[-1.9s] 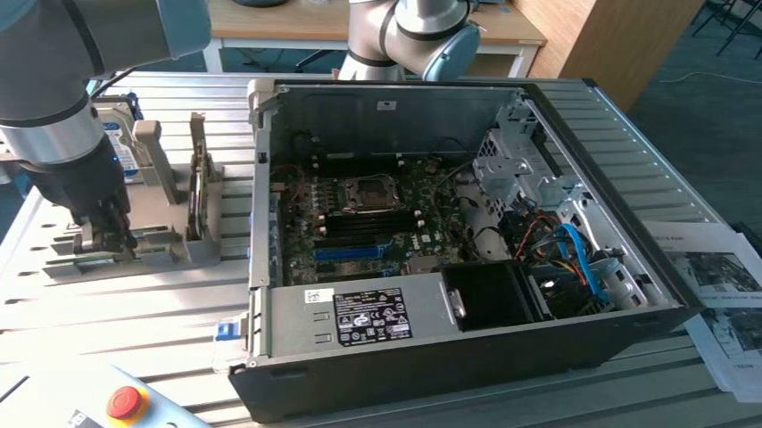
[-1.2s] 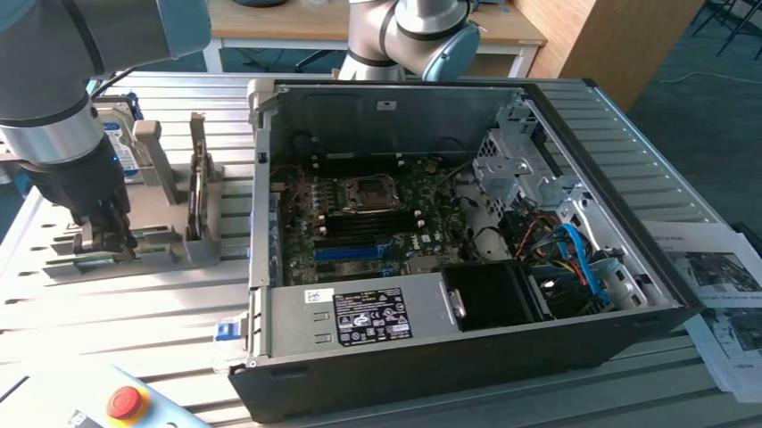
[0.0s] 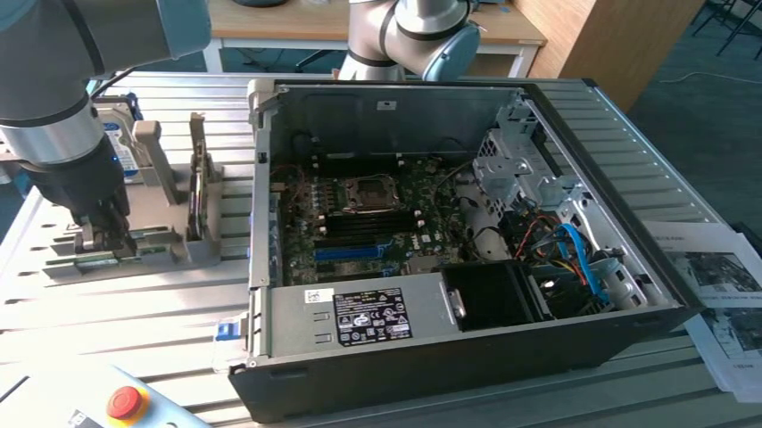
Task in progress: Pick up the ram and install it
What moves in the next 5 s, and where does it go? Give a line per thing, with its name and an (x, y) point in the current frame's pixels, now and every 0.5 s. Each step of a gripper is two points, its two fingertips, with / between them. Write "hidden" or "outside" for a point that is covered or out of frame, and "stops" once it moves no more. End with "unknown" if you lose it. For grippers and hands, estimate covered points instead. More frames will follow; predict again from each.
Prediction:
green RAM stick: (108, 258) (108, 258) (108, 258) (108, 257) (107, 255) (103, 251) (99, 246) (93, 241) (85, 231) (79, 221) (71, 210)
gripper: (128, 252)/(128, 253) (128, 252)/(128, 253) (128, 252)/(128, 253) (128, 252)/(128, 253) (127, 250)/(127, 251) (124, 246)/(124, 247) (122, 241)/(121, 242) (117, 234)/(117, 235) (112, 226)/(112, 227) (106, 217)/(106, 218) (100, 207)/(100, 208)

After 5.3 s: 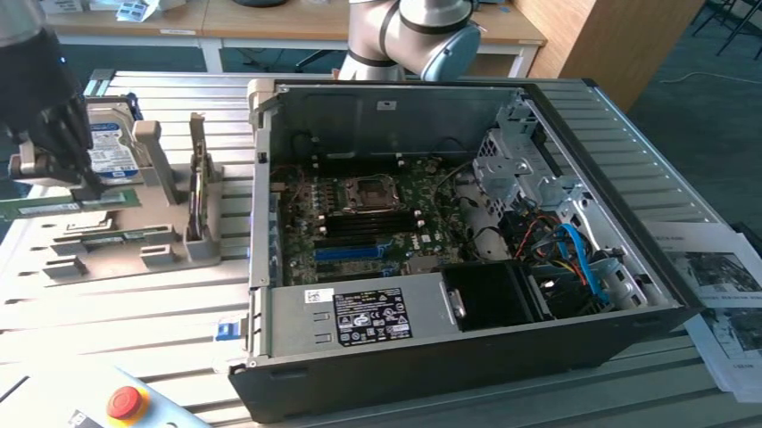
green RAM stick: (67, 203) (58, 191) (48, 179) (39, 166) (30, 155) (25, 149) (24, 146) (23, 145) (24, 143) (28, 143) (35, 143)
gripper: (96, 200)/(96, 201) (88, 188)/(88, 189) (81, 175)/(80, 177) (73, 163)/(72, 164) (65, 150)/(64, 151) (60, 143)/(60, 144) (60, 143)/(60, 144) (58, 139)/(57, 140) (57, 138)/(57, 139) (60, 138)/(60, 139) (68, 137)/(67, 139)

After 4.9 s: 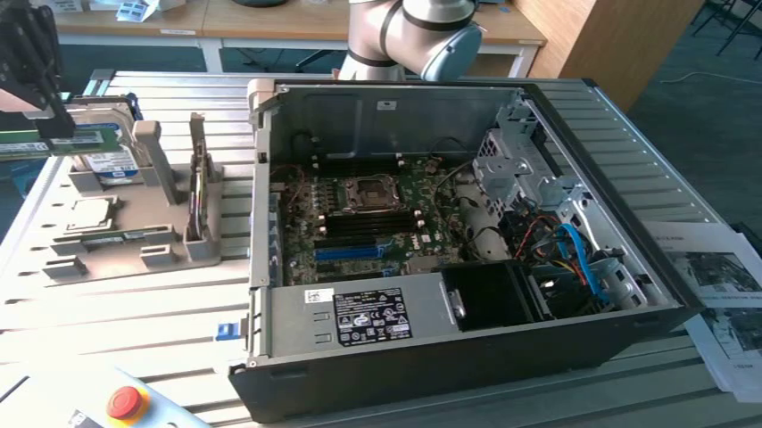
green RAM stick: (33, 143) (41, 143) (50, 144) (60, 144) (71, 145) (83, 145) (94, 145) (107, 146) (120, 146) (133, 147) (147, 147)
gripper: (66, 137)/(66, 139) (75, 138)/(74, 139) (84, 138)/(84, 139) (93, 138)/(93, 139) (103, 138)/(103, 139) (114, 138)/(114, 140) (126, 139)/(125, 140) (138, 140)/(137, 141) (150, 140)/(150, 141) (163, 140)/(163, 142) (175, 141)/(175, 142)

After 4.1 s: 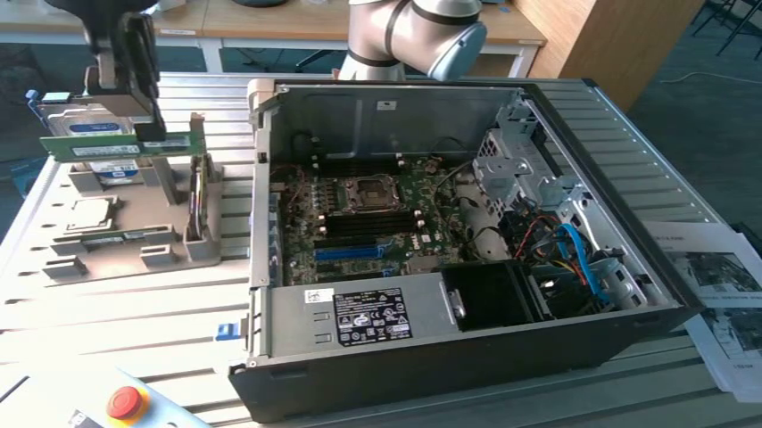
green RAM stick: (123, 146) (136, 147) (149, 147) (163, 147) (176, 147) (190, 147) (202, 147) (218, 148) (233, 149) (249, 149) (265, 149)
gripper: (153, 140)/(152, 141) (165, 140)/(165, 142) (177, 141)/(177, 142) (189, 141)/(189, 142) (202, 141)/(202, 142) (216, 141)/(216, 142) (229, 142)/(229, 143) (243, 142)/(243, 143) (257, 142)/(257, 143) (271, 142)/(271, 144) (287, 143)/(287, 144)

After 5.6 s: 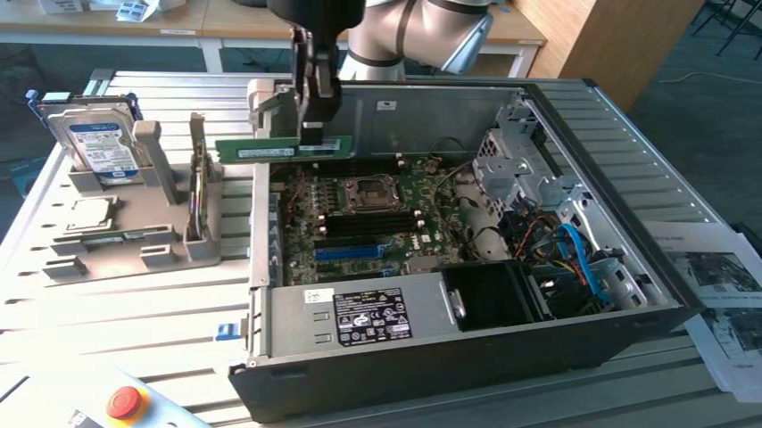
green RAM stick: (285, 149) (298, 149) (307, 150) (311, 150) (312, 150) (319, 150) (329, 150) (341, 150) (353, 150) (365, 150) (373, 150)
gripper: (306, 143)/(306, 144) (321, 143)/(321, 144) (333, 143)/(334, 144) (335, 143)/(335, 144) (336, 143)/(336, 144) (339, 143)/(340, 144) (350, 143)/(351, 144) (363, 143)/(364, 144) (377, 142)/(378, 143) (391, 142)/(392, 143) (402, 142)/(403, 143)

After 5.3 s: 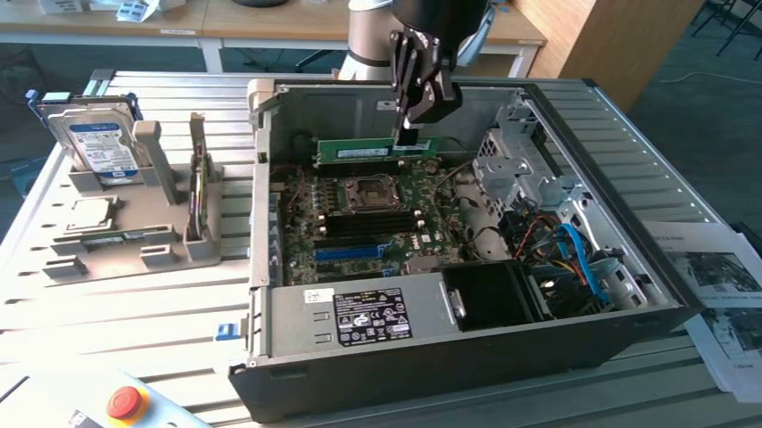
green RAM stick: (377, 150) (377, 150) (377, 146) (376, 140) (375, 134) (373, 127) (371, 124) (371, 124) (371, 127) (371, 131) (371, 137)
gripper: (403, 142)/(403, 143) (403, 142)/(404, 143) (402, 140)/(403, 141) (400, 133)/(401, 134) (398, 127)/(399, 128) (396, 121)/(396, 122) (394, 116)/(395, 117) (394, 115)/(395, 116) (394, 118)/(394, 119) (393, 122)/(394, 123) (393, 127)/(393, 128)

